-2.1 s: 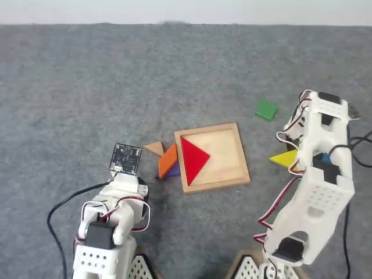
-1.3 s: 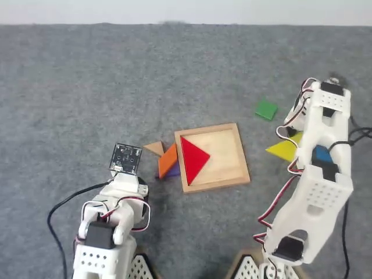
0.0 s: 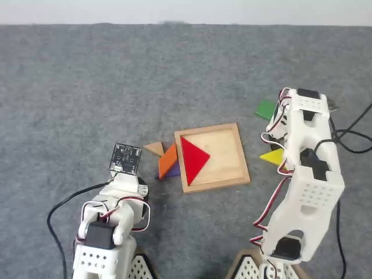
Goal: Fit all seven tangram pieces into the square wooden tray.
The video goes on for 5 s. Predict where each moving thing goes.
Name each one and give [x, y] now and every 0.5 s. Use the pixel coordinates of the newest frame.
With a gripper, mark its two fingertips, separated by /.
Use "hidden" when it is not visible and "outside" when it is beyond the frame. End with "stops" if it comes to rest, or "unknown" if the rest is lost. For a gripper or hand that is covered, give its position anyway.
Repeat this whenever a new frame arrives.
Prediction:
yellow triangle: [286, 156] [285, 149] [295, 143] [304, 138] [307, 135] [309, 136] [311, 136] [309, 134] [309, 134] [303, 133] [284, 130]
right gripper: [277, 149]/[297, 160] [276, 144]/[296, 156] [275, 133]/[296, 141] [274, 123]/[295, 126] [291, 121]/[314, 125] [298, 126]/[319, 133] [301, 128]/[320, 136] [298, 128]/[318, 135] [299, 128]/[318, 135] [293, 127]/[312, 133] [273, 125]/[293, 129]

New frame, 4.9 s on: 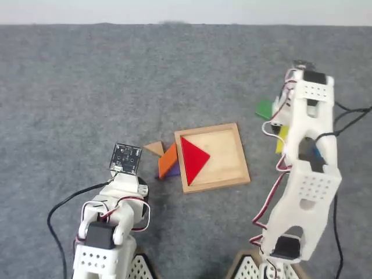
yellow triangle: [291, 131] [253, 126] [234, 136] [217, 141] [216, 144] [220, 146] [221, 149] [221, 149] [221, 149] [218, 145] [215, 141]
right gripper: [281, 125]/[301, 131] [242, 123]/[263, 122] [224, 136]/[244, 131] [208, 142]/[227, 134] [209, 135]/[227, 140] [210, 130]/[230, 141] [216, 147]/[235, 141] [220, 164]/[233, 158] [220, 164]/[233, 158] [218, 163]/[229, 156] [213, 157]/[224, 151]

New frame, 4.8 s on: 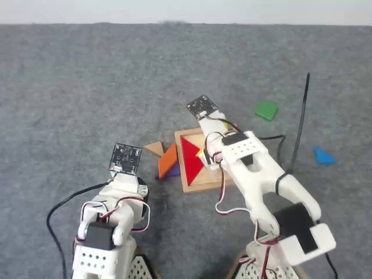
yellow triangle: [217, 142] [212, 139] [206, 136] [202, 133] [202, 133] [201, 132] [200, 132] [198, 132] [195, 131] stops
red triangle: [193, 159] [189, 154] [185, 149] [183, 146] [183, 146] [183, 147] [183, 149] [182, 151] stops
square wooden tray: [212, 158] [206, 154] [200, 151] [196, 149] stops
orange parallelogram: [167, 161] [162, 162] [158, 162] [155, 163] stops
purple triangle: [171, 170] [167, 170] [162, 171] stops
right gripper: [215, 159]/[226, 153] [209, 154]/[220, 147] [203, 149]/[213, 142] [201, 143]/[212, 137] [204, 140]/[215, 133] [204, 140]/[215, 134] [209, 140]/[220, 134] [213, 139]/[224, 134] [214, 139]/[225, 134] [216, 140]/[227, 135] [222, 143]/[233, 139]

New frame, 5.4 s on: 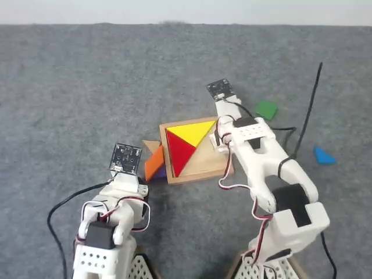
yellow triangle: [192, 131] [203, 131] [214, 131] [221, 131] stops
red triangle: [180, 151] [190, 150] [199, 148] [205, 148] stops
square wooden tray: [196, 149] [206, 149] [216, 149] [221, 149] stops
orange parallelogram: [155, 163] [155, 163] [155, 163] [155, 163] [155, 163] [155, 163] [152, 163] [145, 160] [159, 147] [174, 135] hidden
purple triangle: [159, 171] [159, 171] [159, 171] [159, 171] [159, 171] [159, 171] [155, 174] [146, 181] stops
left gripper: [131, 189]/[126, 188] [131, 189]/[126, 188] [131, 189]/[126, 188] [130, 189]/[124, 186] [127, 189]/[121, 183] [128, 174]/[112, 164] [157, 169]/[137, 156] [153, 164]/[138, 155] [166, 151]/[152, 142] [194, 142]/[179, 133] [211, 144]/[196, 135]
right gripper: [224, 148]/[235, 144] [241, 158]/[251, 155] [258, 168]/[268, 166] [269, 178]/[278, 177] [271, 188]/[279, 187] [270, 189]/[278, 188] [270, 189]/[278, 188] [270, 190]/[278, 188] [274, 189]/[281, 188] [280, 189]/[287, 188] [282, 189]/[290, 189]

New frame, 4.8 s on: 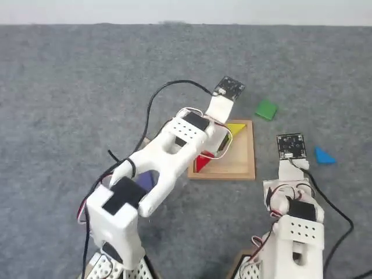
orange parallelogram: hidden hidden [202, 129] [202, 129] [204, 130] [208, 133] [212, 135] [236, 145] [238, 146] stops
left gripper: [212, 145]/[198, 137] [209, 141]/[194, 133] [203, 134]/[187, 127] [193, 129]/[174, 123] [198, 132]/[181, 125] [202, 136]/[188, 129] [206, 139]/[195, 133] [229, 151]/[219, 143] [228, 153]/[217, 145] [232, 157]/[222, 148] [209, 139]/[198, 130]

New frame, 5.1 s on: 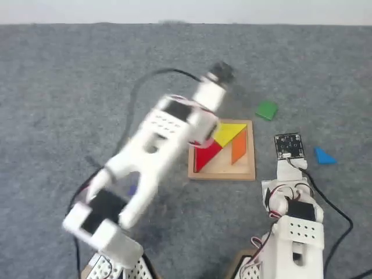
small tan triangle: hidden [149, 146] [149, 146] [147, 148] [144, 151] hidden hidden [227, 152] [227, 152] [229, 154] [232, 156]
left gripper: [205, 135]/[193, 127] [151, 130]/[134, 128] [155, 142]/[134, 140] [154, 149]/[138, 147] [167, 147]/[160, 146] [210, 153]/[203, 149] [230, 158]/[223, 153] [227, 152]/[220, 147] [223, 150]/[216, 145] [217, 152]/[210, 146] [210, 156]/[202, 150]
right gripper: [281, 189]/[289, 189] [281, 189]/[288, 188] [280, 188]/[287, 188] [280, 188]/[287, 188] [283, 189]/[291, 189] [292, 190]/[300, 191] [298, 192]/[305, 193] stops

